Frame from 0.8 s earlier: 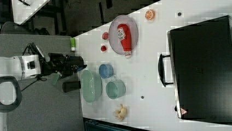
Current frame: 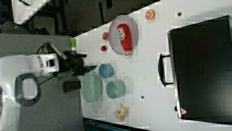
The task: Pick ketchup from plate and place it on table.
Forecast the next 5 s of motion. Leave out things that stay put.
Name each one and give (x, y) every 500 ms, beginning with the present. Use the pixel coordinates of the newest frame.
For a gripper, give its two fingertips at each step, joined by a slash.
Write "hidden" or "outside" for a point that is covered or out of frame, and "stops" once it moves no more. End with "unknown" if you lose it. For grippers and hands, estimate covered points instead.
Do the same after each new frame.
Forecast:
red ketchup bottle: (125, 39) (125, 39) (125, 39) (125, 39) (125, 39) (125, 38) (120, 38) (104, 42) (94, 48) (116, 68) (133, 72)
robot gripper: (97, 67)/(87, 56) (115, 53)/(105, 51) (123, 47)/(113, 47) (127, 43)/(117, 44) (131, 39)/(121, 41) (133, 38)/(123, 39) (127, 39)/(117, 41) (113, 43)/(103, 45) (104, 50)/(94, 52) (124, 70)/(113, 70) (139, 76)/(129, 75)

